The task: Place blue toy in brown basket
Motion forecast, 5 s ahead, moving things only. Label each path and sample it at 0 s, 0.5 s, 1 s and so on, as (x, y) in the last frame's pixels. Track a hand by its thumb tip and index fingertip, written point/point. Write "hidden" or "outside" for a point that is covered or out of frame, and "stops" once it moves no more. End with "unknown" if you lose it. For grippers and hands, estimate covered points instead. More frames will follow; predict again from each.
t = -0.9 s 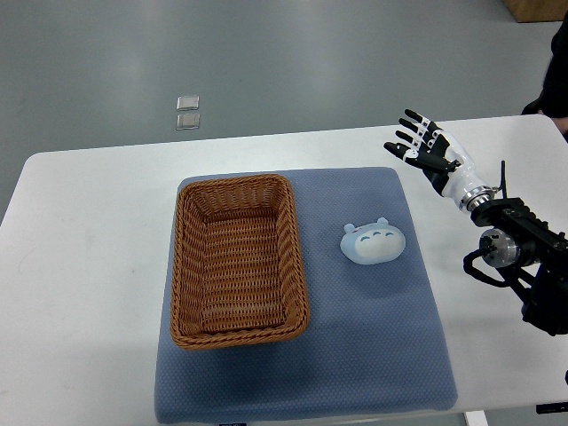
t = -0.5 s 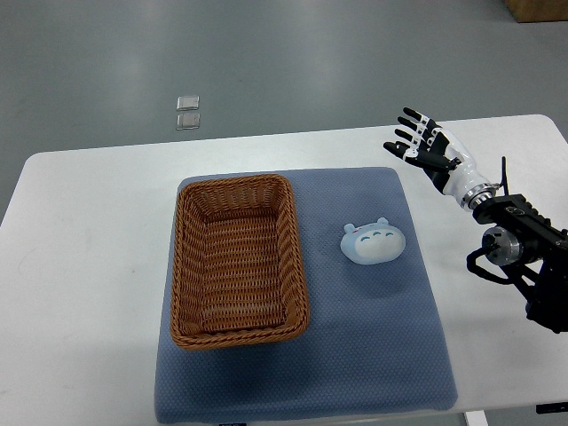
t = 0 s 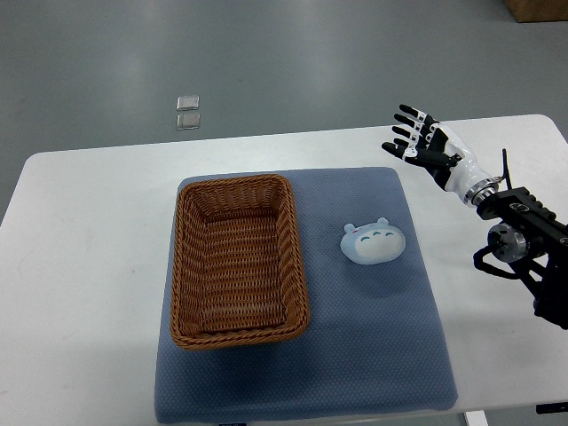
light blue plush toy: (373, 243) (373, 243) (373, 243) (373, 243) (373, 243) (373, 243) (372, 234) (325, 201) (271, 197) (228, 224) (233, 242)
white and black robot hand: (382, 146)/(394, 140) (379, 158)/(388, 142) (376, 182)/(378, 154) (376, 222)/(360, 181) (376, 263)/(343, 208) (375, 268)/(343, 215) (373, 252)/(352, 221) (329, 218)/(306, 189) (278, 211)/(252, 185) (250, 230)/(216, 204) (310, 167)/(312, 141)

